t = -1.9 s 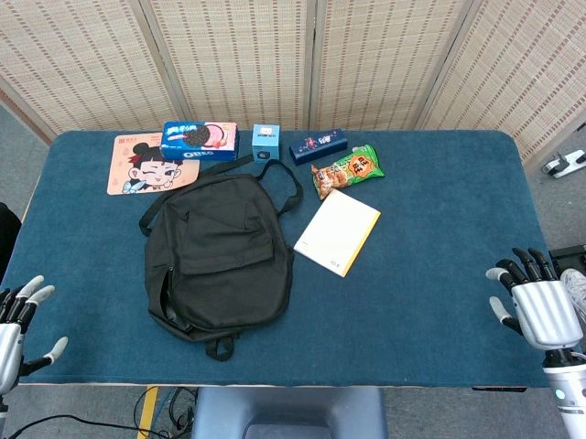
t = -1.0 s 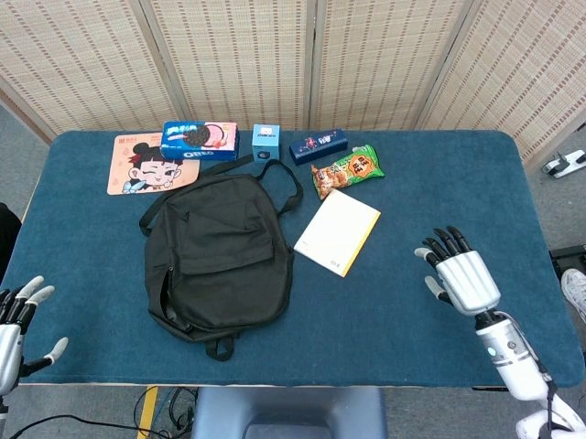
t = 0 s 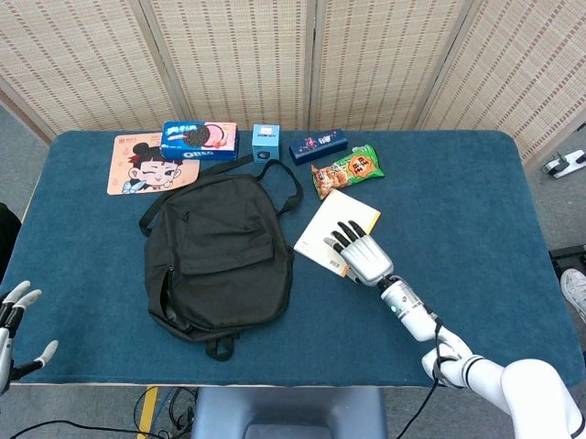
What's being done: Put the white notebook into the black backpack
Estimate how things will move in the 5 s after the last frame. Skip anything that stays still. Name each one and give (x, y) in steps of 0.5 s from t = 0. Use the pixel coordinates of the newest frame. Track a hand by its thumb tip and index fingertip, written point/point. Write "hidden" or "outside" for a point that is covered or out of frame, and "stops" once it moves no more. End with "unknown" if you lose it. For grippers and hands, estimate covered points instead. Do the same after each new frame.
white notebook: (337, 232) (337, 232) (337, 232) (336, 231) (330, 220) (327, 214) (326, 212) (328, 212) (335, 215) (353, 218) (371, 221)
left robot hand: (56, 342)/(39, 292) (57, 341)/(41, 290) (58, 340)/(43, 290) (59, 339)/(43, 290) (56, 340)/(40, 291) (57, 339)/(42, 291) (57, 339)/(42, 290) (60, 332)/(47, 282) (93, 316)/(93, 266) (151, 311)/(169, 267) (186, 318)/(211, 281)
right robot hand: (346, 271)/(325, 240) (345, 272)/(326, 242) (344, 272)/(325, 243) (340, 270)/(320, 241) (331, 256)/(316, 233) (326, 247)/(314, 226) (326, 242)/(317, 223) (328, 237)/(322, 219) (344, 225)/(339, 209) (372, 218)/(369, 202) (393, 224)/(390, 207)

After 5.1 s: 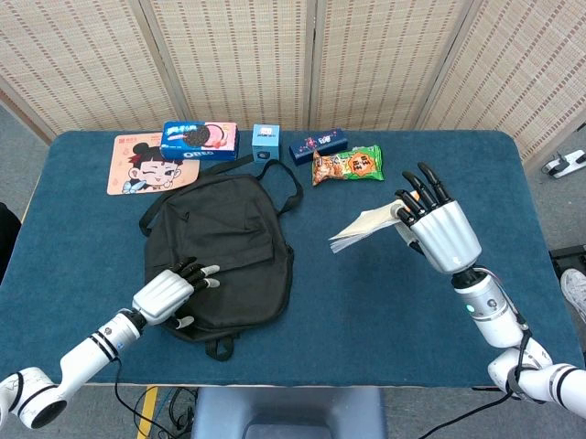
white notebook: (375, 221) (378, 224) (385, 222) (379, 223) (339, 258) (273, 288) (221, 300) (233, 298) (231, 279) (222, 275) (220, 269)
left robot hand: (192, 319)/(218, 284) (195, 322)/(222, 284) (205, 310)/(223, 279) (203, 289)/(212, 273) (190, 244)/(197, 224) (183, 229)/(185, 210) (184, 228)/(186, 209) (176, 229)/(176, 209) (172, 231)/(172, 211) (171, 234)/(171, 213) (168, 237)/(167, 216)
right robot hand: (396, 225)/(394, 208) (399, 228)/(397, 211) (407, 227)/(406, 210) (403, 229)/(401, 212) (370, 267)/(363, 252) (294, 288)/(285, 275) (229, 294)/(219, 282) (249, 307)/(241, 298) (245, 293)/(235, 283) (229, 296)/(218, 288) (230, 287)/(219, 278)

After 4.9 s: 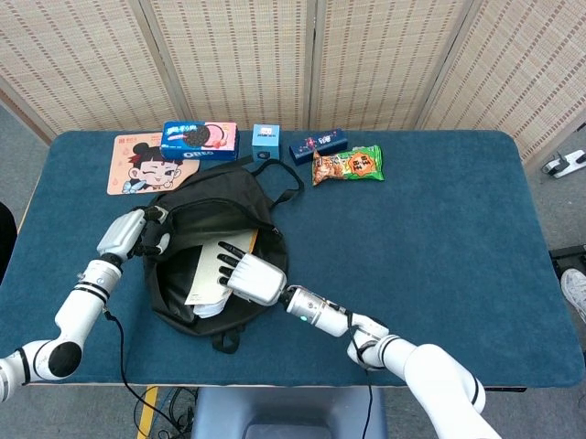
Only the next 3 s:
left robot hand: (168, 236)/(166, 215) (169, 240)/(170, 219) (168, 241)/(168, 219) (164, 240)/(163, 217) (163, 257)/(166, 230) (123, 262)/(122, 230) (61, 290)/(52, 255)
right robot hand: (229, 289)/(219, 281) (233, 277)/(222, 266) (234, 272)/(216, 252) (269, 276)/(244, 254) (355, 283)/(322, 244) (420, 278)/(403, 246) (487, 289)/(483, 260)

